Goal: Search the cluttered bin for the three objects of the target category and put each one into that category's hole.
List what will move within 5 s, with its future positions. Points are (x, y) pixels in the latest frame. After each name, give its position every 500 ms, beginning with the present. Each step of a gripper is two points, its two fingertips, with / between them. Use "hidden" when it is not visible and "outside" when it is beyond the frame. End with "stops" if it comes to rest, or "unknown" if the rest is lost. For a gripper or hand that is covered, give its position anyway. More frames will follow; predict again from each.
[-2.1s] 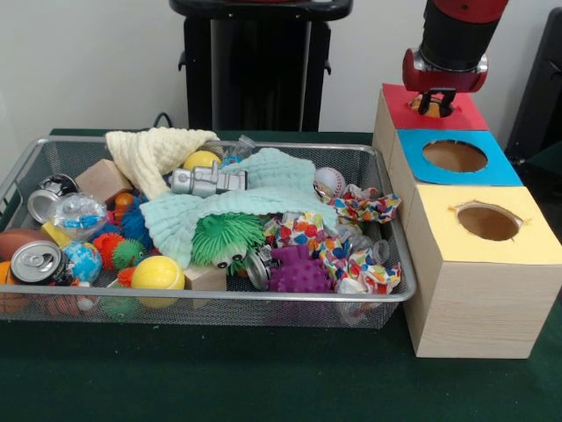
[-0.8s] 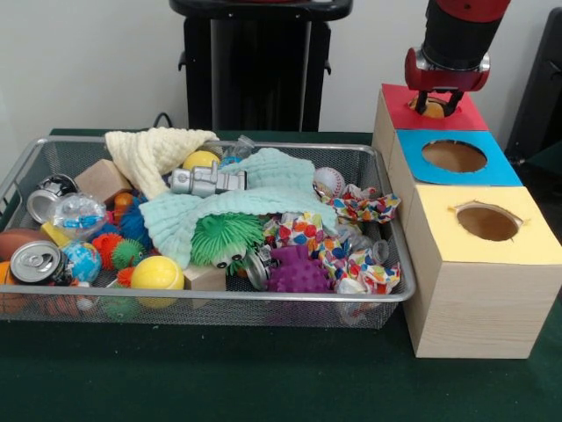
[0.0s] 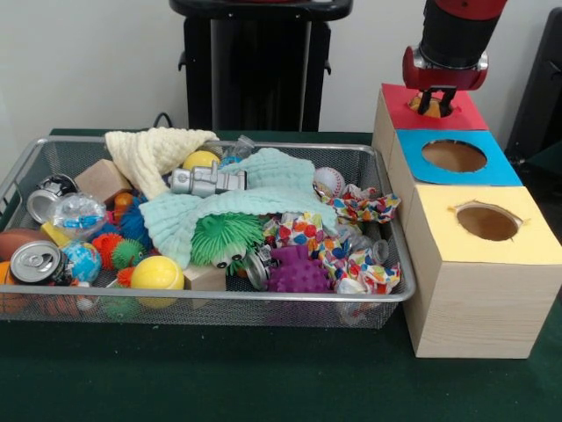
tan plush animal: (429, 108) (429, 108) (429, 105) (429, 93) (440, 85) (430, 110) (414, 117) stops
gripper: (426, 124)/(423, 124) (426, 123)/(423, 123) (427, 119)/(424, 118) (430, 101)/(427, 101) (443, 92)/(440, 92) (457, 91)/(431, 91) (460, 91)/(429, 91) (459, 92)/(428, 91) (459, 99)/(427, 98) (452, 101)/(452, 101) (461, 100)/(461, 100)

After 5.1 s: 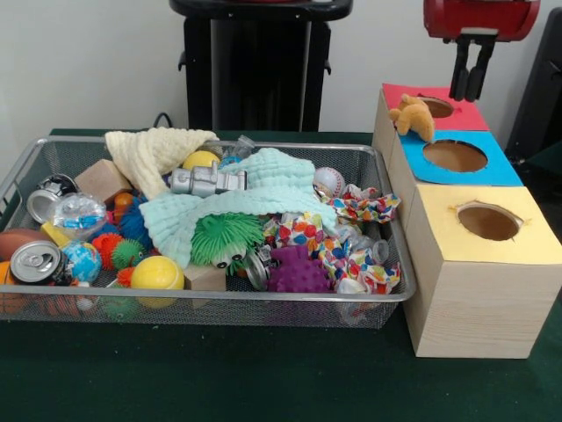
gripper: (457, 100)/(457, 100) (412, 115)/(412, 115) (347, 144)/(347, 144) (335, 157)/(335, 157) (333, 138)/(333, 138) (332, 126)/(332, 126) (350, 125)/(350, 125) (386, 127)/(386, 127) (384, 129)/(384, 129) (315, 150)/(315, 150) (233, 198)/(233, 198)

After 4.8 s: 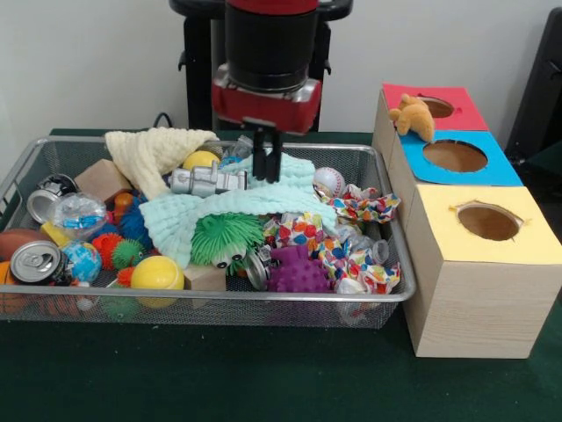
gripper: (266, 175)/(266, 175) (202, 225)/(202, 225) (188, 244)/(188, 244) (151, 240)/(151, 240) (120, 237)/(82, 235) (112, 237)/(70, 236) (107, 240)/(66, 238) (109, 248)/(69, 246) (108, 271)/(69, 270) (95, 293)/(57, 292) (91, 297)/(54, 298)

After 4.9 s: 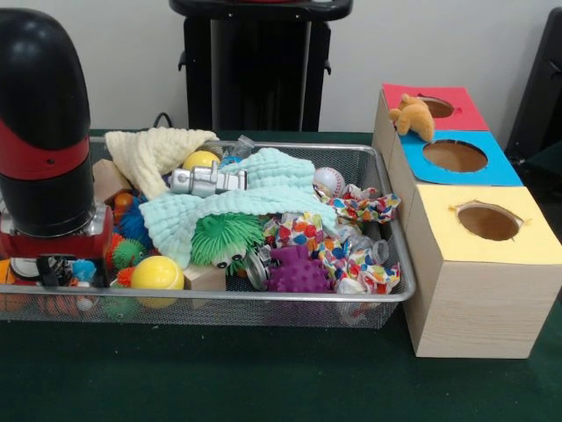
gripper: (91, 297)/(54, 298) (90, 297)/(53, 299) (89, 301)/(52, 303) (90, 303)/(53, 305) (72, 307)/(72, 307) (72, 308)/(72, 308) (72, 308)/(72, 308) (66, 300)/(66, 300) (49, 283)/(49, 283) (47, 282)/(47, 282) (60, 288)/(57, 288)

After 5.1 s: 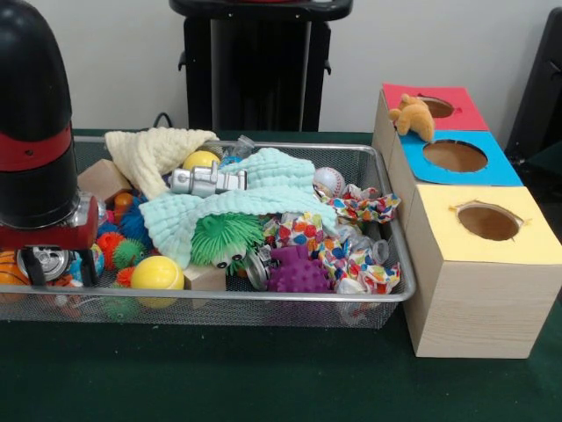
striped plush tiger: (64, 296) (64, 296) (65, 295) (64, 295) (64, 296) (63, 295) (60, 290) (62, 289) (65, 278) (62, 256) (70, 233)
crushed black and red soda can: (46, 261) (45, 261) (47, 265) (43, 257) (43, 257) (42, 256) (41, 253) (41, 252) (41, 249) (39, 245) (39, 244)
blue globe ball: (83, 263) (83, 263) (83, 263) (84, 265) (84, 266) (84, 266) (85, 266) (85, 266) (86, 267) (82, 269) (75, 280)
gripper: (76, 287)/(41, 288) (75, 287)/(37, 288) (81, 293)/(44, 294) (95, 313)/(60, 314) (93, 316)/(57, 318) (93, 316)/(58, 318) (77, 318)/(77, 318) (77, 318)/(77, 318) (80, 305)/(80, 305) (69, 282)/(69, 282) (74, 263)/(74, 263)

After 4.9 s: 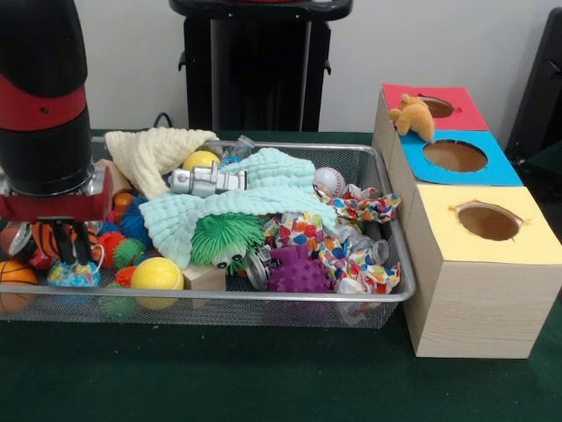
striped plush tiger: (63, 239) (99, 207) (168, 169) (226, 136) (262, 133) (301, 131) (339, 117) (362, 107) (367, 118) (368, 135) (379, 130)
gripper: (71, 266)/(71, 266) (108, 236)/(108, 236) (179, 197)/(179, 197) (241, 159)/(241, 159) (281, 151)/(281, 151) (316, 152)/(316, 152) (353, 136)/(353, 136) (380, 124)/(380, 124) (384, 135)/(384, 135) (382, 156)/(382, 156) (392, 151)/(392, 151)

